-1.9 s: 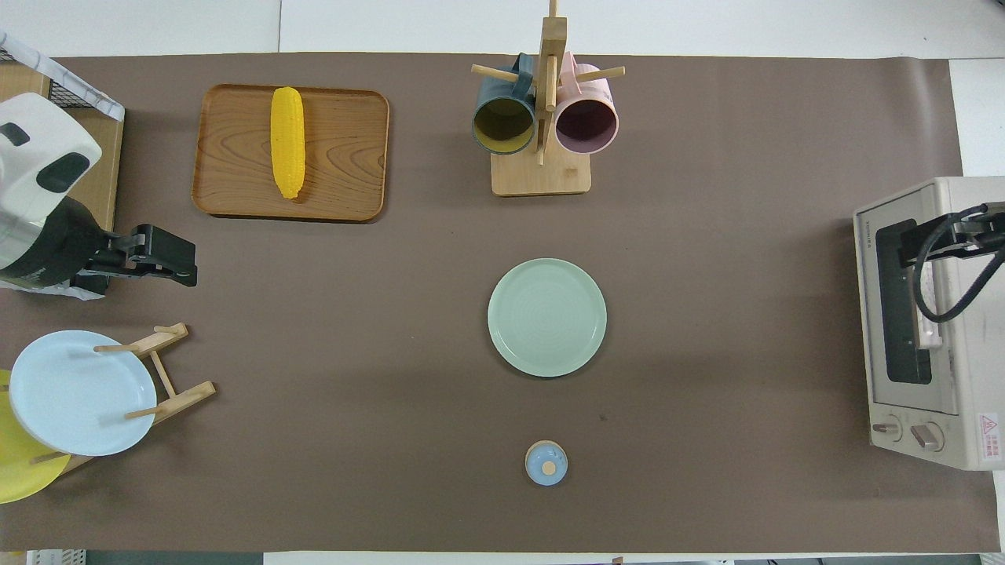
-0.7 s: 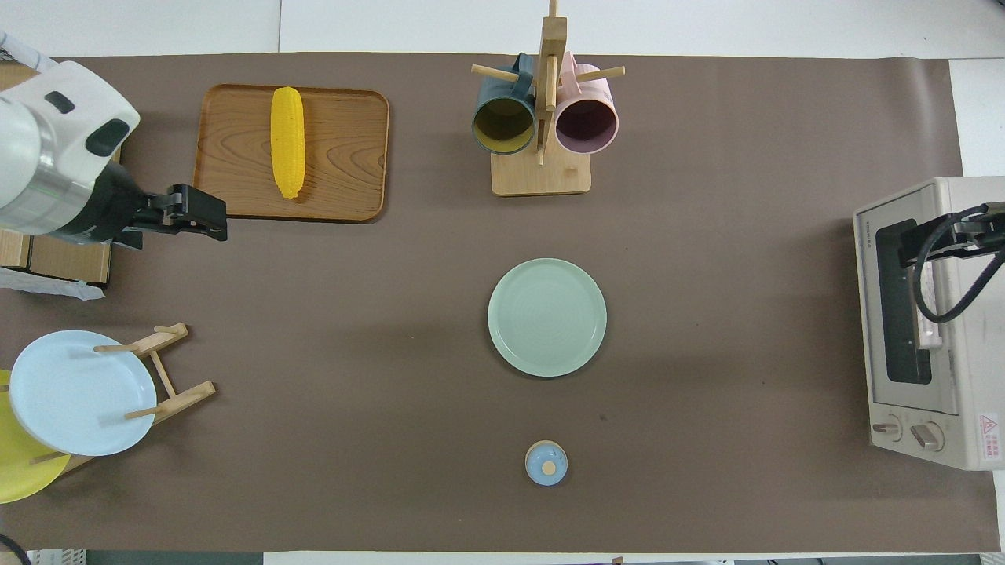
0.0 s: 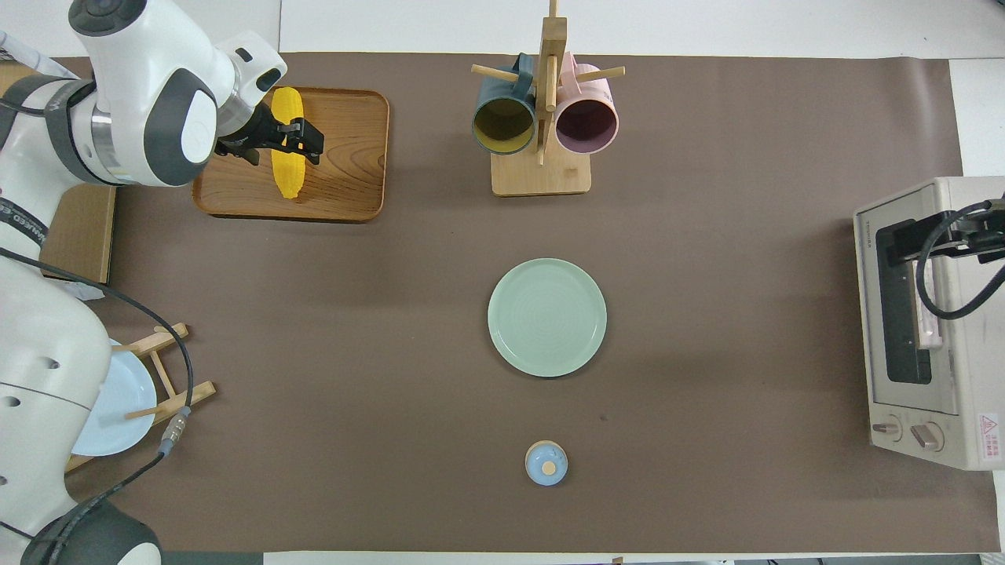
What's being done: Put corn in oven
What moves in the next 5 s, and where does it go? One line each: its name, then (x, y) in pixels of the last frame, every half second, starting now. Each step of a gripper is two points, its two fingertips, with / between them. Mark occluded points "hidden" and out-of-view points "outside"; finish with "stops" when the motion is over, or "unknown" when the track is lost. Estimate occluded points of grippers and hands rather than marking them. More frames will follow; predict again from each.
yellow corn cob: (287, 141) (287, 141) (287, 141) (292, 142) (294, 140) (380, 216) (471, 294) (534, 334) (551, 342) stops
oven door with glass window: (904, 298) (904, 298) (904, 298) (904, 298) (894, 298) (859, 299) (831, 302) (819, 305) stops
robot's left gripper: (311, 149)/(256, 149) (315, 145)/(261, 143) (316, 141)/(263, 136) (316, 141)/(272, 137) (311, 137)/(282, 135) (387, 192)/(351, 196) (522, 303)/(488, 307) (570, 335)/(538, 337) (575, 331)/(527, 334) (521, 288)/(460, 297) (331, 208)/(261, 222)
robot's right gripper: (980, 251)/(895, 254) (941, 257)/(907, 260) (924, 282)/(924, 282) (933, 293)/(932, 293) (916, 292)/(915, 292) (841, 288)/(841, 288) (764, 289)/(763, 289) (750, 286)/(750, 286) (737, 271)/(737, 271) (739, 267)/(718, 267) (720, 267)/(694, 267)

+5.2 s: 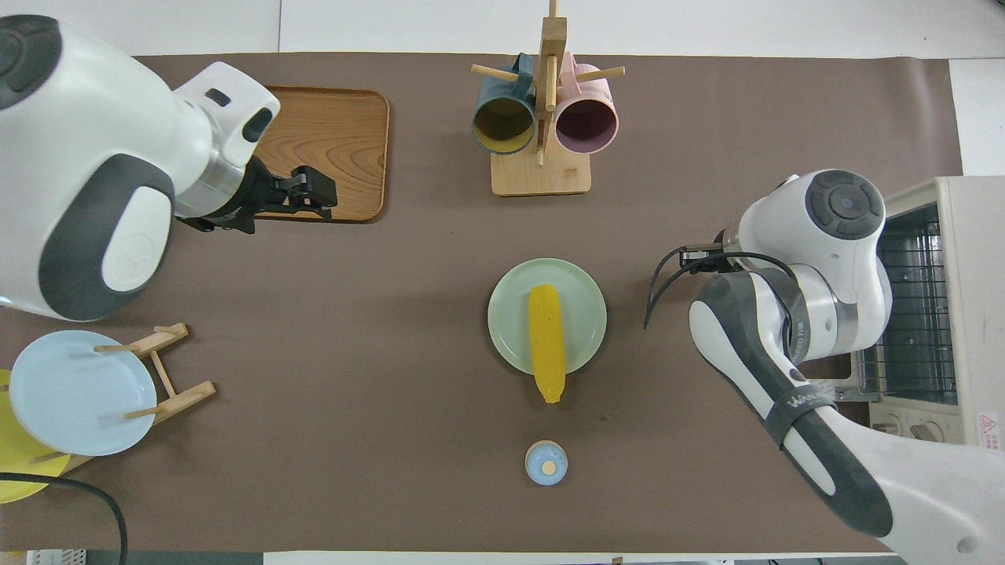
yellow corn cob: (546, 342) hidden (546, 342) (549, 344) (559, 349) (659, 328) (766, 315) (840, 314) (914, 319) hidden hidden
pale green plate: (546, 317) (546, 317) (546, 317) (548, 320) (555, 327) (629, 305) (731, 297) (821, 310) (895, 314) hidden (911, 304)
robot's left gripper: (274, 199)/(201, 213) (170, 244)/(85, 256) (149, 301)/(57, 311) (144, 272)/(50, 283) (155, 272)/(64, 282) stops
robot's right gripper: (690, 263)/(662, 262) (556, 295)/(504, 289) (514, 302)/(468, 296) (501, 323)/(468, 320) (499, 328)/(496, 328) (575, 301)/(573, 301) (687, 295)/(685, 295) (766, 306)/(763, 306) (836, 313)/(834, 313) stops

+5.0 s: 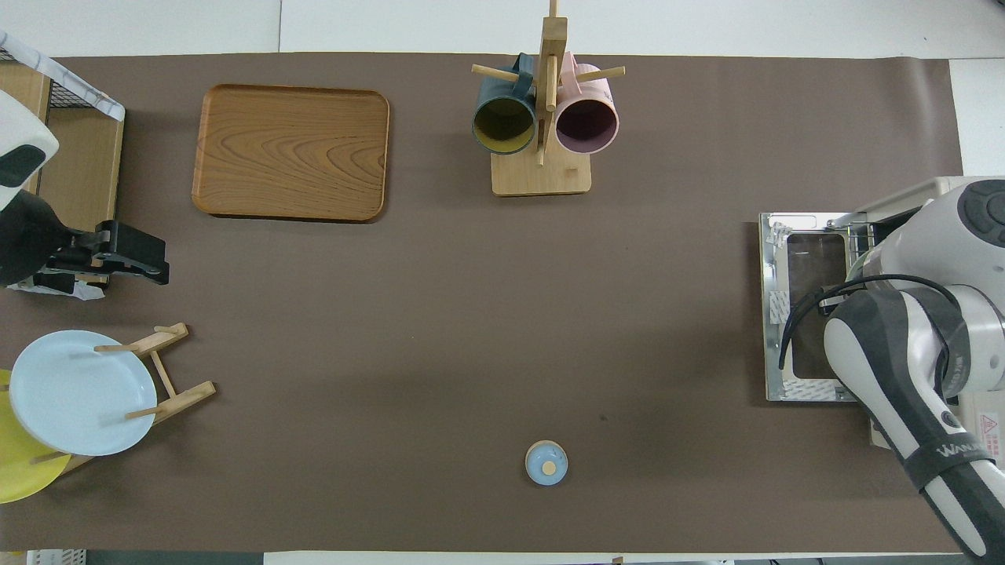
pale green plate: (911, 304) (911, 304) (914, 304) hidden hidden (922, 308) (922, 308) (930, 309) hidden (944, 309) (944, 309)
oven door with glass window: (817, 306) (817, 306) (817, 306) (817, 306) (817, 306) (817, 306) (817, 306) (826, 304) (897, 298) stops
robot's right gripper: (844, 314)/(841, 314) (845, 314)/(842, 314) (868, 317)/(849, 318) (838, 292)/(817, 293) (754, 280)/(753, 280) (738, 293)/(737, 293) (752, 298)/(751, 298) (790, 293)/(789, 293) (936, 301)/(936, 301) (947, 272)/(920, 275) (962, 258)/(881, 267)

